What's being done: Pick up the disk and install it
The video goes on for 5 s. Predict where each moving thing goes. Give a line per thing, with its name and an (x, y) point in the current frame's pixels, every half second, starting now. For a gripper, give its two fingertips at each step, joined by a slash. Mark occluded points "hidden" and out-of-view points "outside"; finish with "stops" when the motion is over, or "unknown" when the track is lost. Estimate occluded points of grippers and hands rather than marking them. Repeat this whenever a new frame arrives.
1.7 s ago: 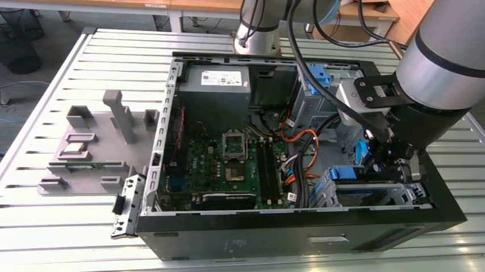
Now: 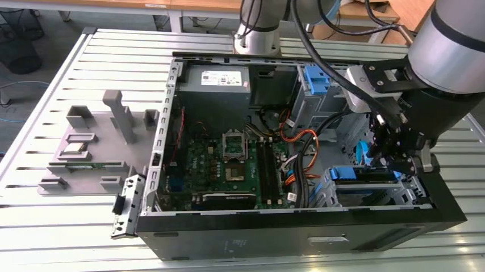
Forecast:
gripper: (373, 155)/(376, 164) (374, 155)/(377, 163) (371, 155)/(374, 163) (363, 155)/(366, 163) (362, 155)/(365, 163) (366, 155)/(369, 163) (372, 155)/(375, 163) (378, 155)/(381, 163) (380, 155)/(383, 163) (376, 155)/(379, 163) (376, 155)/(379, 163)

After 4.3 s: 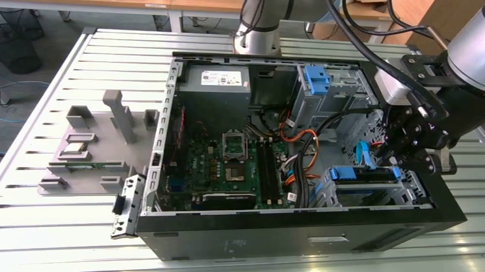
gripper: (379, 155)/(382, 163) (376, 155)/(379, 163) (376, 155)/(379, 163) (380, 151)/(383, 159) (381, 150)/(384, 158) (381, 149)/(384, 158) (381, 149)/(384, 157) (380, 148)/(384, 156) stops

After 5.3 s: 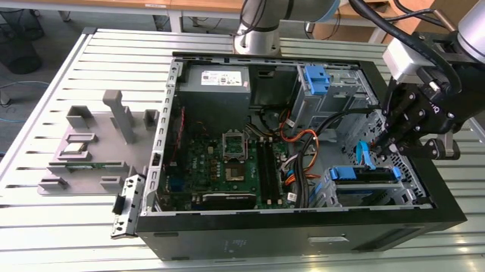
black SATA power connector with colored wires: (379, 146) (378, 145) (378, 144) (380, 144) (384, 143) (387, 142) (389, 141) (390, 141) (394, 140) stops
gripper: (378, 144)/(381, 152) (377, 143)/(380, 150) (377, 142)/(380, 150) (379, 142)/(382, 150) (382, 142)/(385, 150) (386, 142)/(389, 150) (387, 141)/(390, 149) (389, 141)/(392, 149) (392, 141)/(395, 149) (395, 141)/(398, 148) (396, 141)/(399, 149)

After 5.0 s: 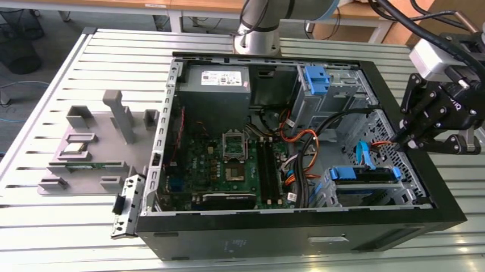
gripper: (396, 141)/(399, 149) (397, 141)/(400, 149) (400, 141)/(404, 149) (403, 141)/(406, 149) (403, 142)/(407, 149) (403, 142)/(406, 150) (402, 143)/(406, 150) (402, 143)/(405, 151) (402, 143)/(405, 151) (404, 141)/(407, 149) (406, 139)/(409, 147)

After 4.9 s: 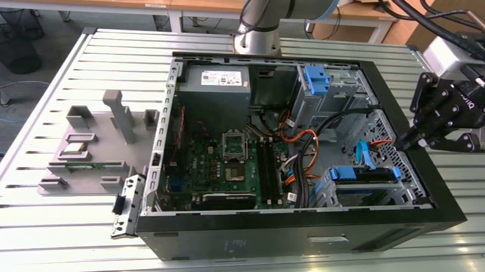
black SATA power connector with colored wires: (400, 142) (400, 141) (399, 141) (399, 140) (398, 140) (395, 140) (393, 141) (390, 142) (389, 144) (387, 147) (386, 151)
gripper: (405, 140)/(409, 147) (405, 138)/(408, 145) (403, 135)/(406, 142) (401, 135)/(404, 143) (399, 137)/(402, 144) (397, 138)/(401, 145) (395, 138)/(398, 145) (392, 138)/(395, 145) (391, 141)/(394, 148) (391, 144)/(394, 151) (389, 148)/(392, 155)

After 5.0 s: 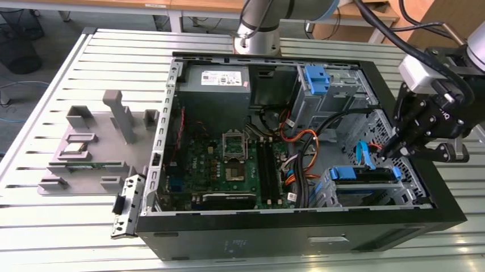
black SATA power connector with colored wires: (386, 151) (385, 154) (384, 157) (383, 160) (383, 162) (383, 165) stops
gripper: (389, 148)/(392, 155) (387, 151)/(390, 159) (386, 154)/(389, 162) (387, 155)/(390, 163) (388, 159)/(391, 167) (388, 164)/(392, 172) (387, 162)/(390, 170) stops

